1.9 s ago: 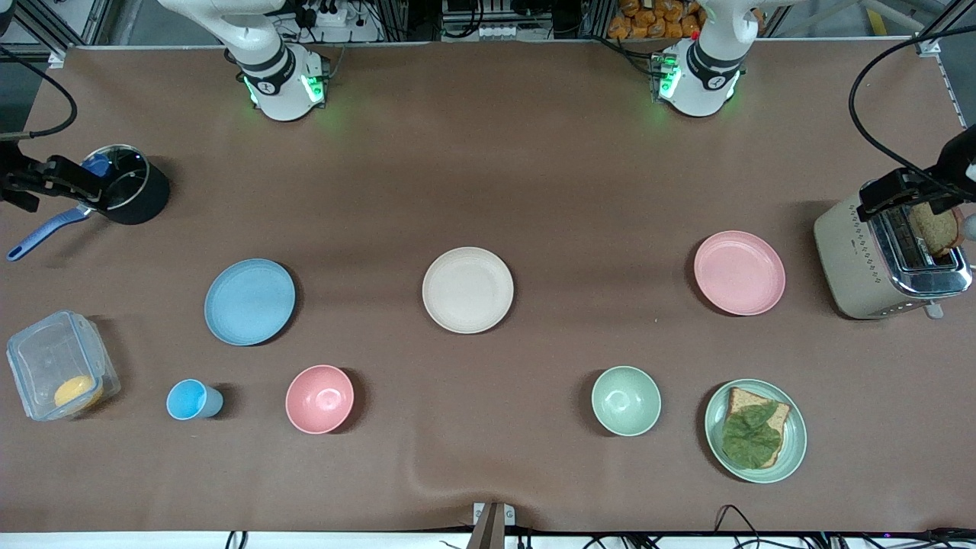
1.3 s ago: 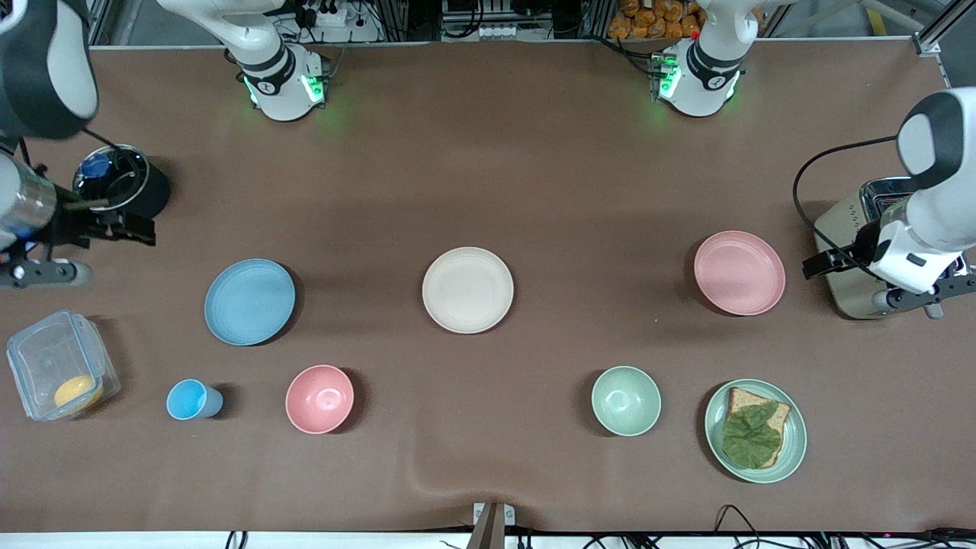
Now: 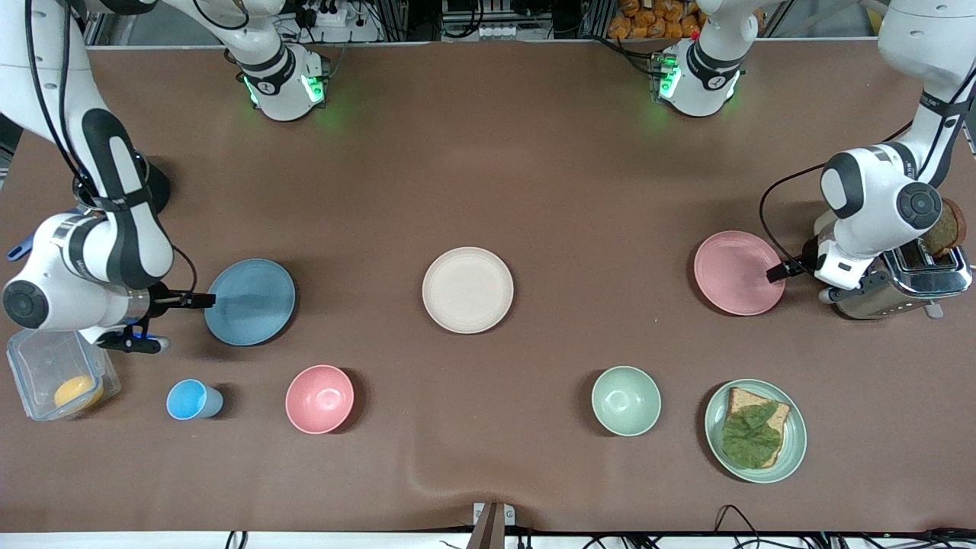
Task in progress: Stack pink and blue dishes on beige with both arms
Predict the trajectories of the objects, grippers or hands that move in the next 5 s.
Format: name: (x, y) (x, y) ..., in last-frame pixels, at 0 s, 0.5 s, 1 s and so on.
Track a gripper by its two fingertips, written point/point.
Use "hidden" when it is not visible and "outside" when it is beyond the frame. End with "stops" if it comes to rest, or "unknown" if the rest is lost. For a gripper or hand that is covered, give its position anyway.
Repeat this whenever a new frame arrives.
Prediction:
pink plate: (740, 273) (740, 279) (741, 285) (741, 291) (724, 301) (686, 304) (655, 303) (653, 303) (691, 308) (726, 299) (718, 293)
robot's left gripper: (773, 280)/(807, 267) (770, 277)/(797, 267) (777, 275)/(786, 272) (779, 278)/(782, 277) (766, 290)/(768, 289) (725, 293)/(727, 292) (702, 290)/(704, 289) (699, 289)/(702, 289) (739, 295)/(741, 295) (777, 296)/(780, 296) (806, 283)/(808, 283)
robot's right gripper: (173, 295)/(211, 299) (192, 292)/(228, 296) (204, 289)/(234, 294) (224, 292)/(228, 293) (221, 295)/(224, 296) (206, 300)/(209, 300) (193, 294)/(195, 294) (202, 288)/(204, 288) stops

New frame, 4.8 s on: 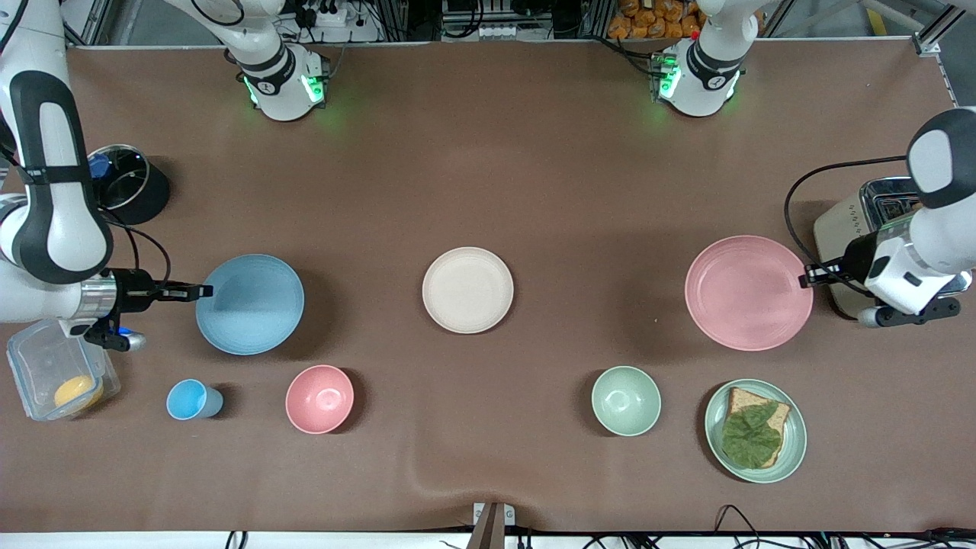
blue plate: (250, 303) (249, 304) (248, 305) (247, 305) (247, 305) (247, 305) (247, 305) (247, 305) (250, 305) (276, 307) (326, 302)
pink plate: (749, 293) (660, 293) (572, 294) (507, 294) (469, 292) stops
robot's left gripper: (803, 283)/(805, 283) (781, 286)/(784, 286) (647, 272)/(650, 271) (528, 269)/(530, 267) (507, 262)/(508, 261) (504, 260)/(506, 259) (504, 260)/(506, 259) (503, 261)/(505, 260) (499, 266)/(509, 260) (558, 302)/(597, 281) (736, 286)/(796, 278)
robot's right gripper: (209, 290)/(211, 291) (209, 290)/(211, 291) (208, 290)/(209, 291) (206, 291)/(208, 291) (207, 291)/(208, 292) (207, 291)/(209, 291) (207, 291)/(209, 291) (207, 291)/(209, 292) (209, 291)/(211, 292) (226, 293)/(228, 294) (288, 286)/(289, 286)

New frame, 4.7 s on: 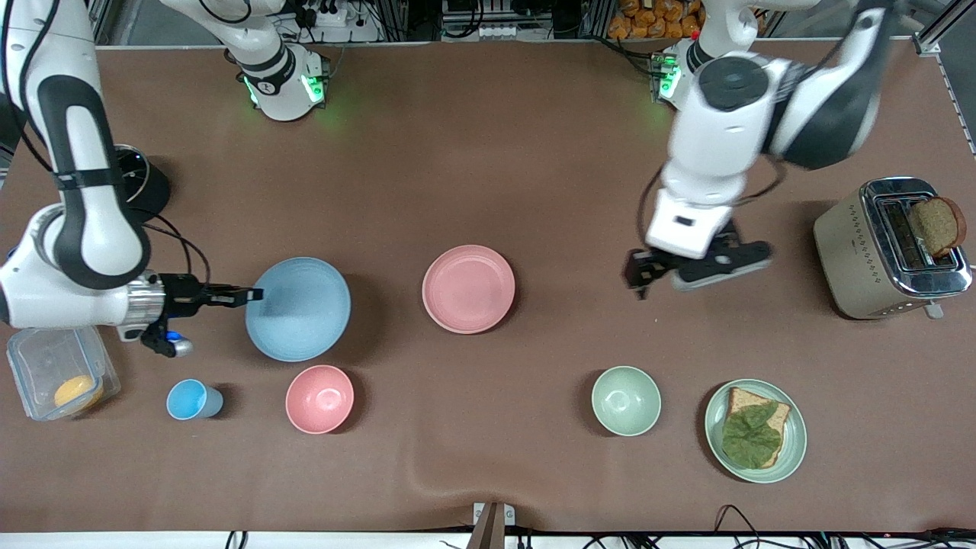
blue plate: (297, 308) (361, 293) (419, 277) (445, 273) (453, 281) (465, 280) stops
robot's left gripper: (641, 295)/(692, 280) (806, 271)/(870, 266) (818, 238)/(879, 232) (814, 222)/(876, 216) (812, 222)/(873, 216) (817, 223)/(878, 216) (826, 224)/(887, 216) (829, 230)/(890, 222) (834, 239)/(895, 231) (837, 236)/(900, 229) (827, 216)/(892, 211)
robot's right gripper: (259, 293)/(261, 294) (323, 282)/(325, 282) (374, 263)/(376, 263) (404, 270)/(406, 270) (409, 277)/(411, 277) (424, 274)/(426, 274) (425, 276)/(427, 276) (425, 279)/(428, 279) (403, 289)/(433, 288) (325, 297)/(363, 294) (163, 275)/(208, 265)

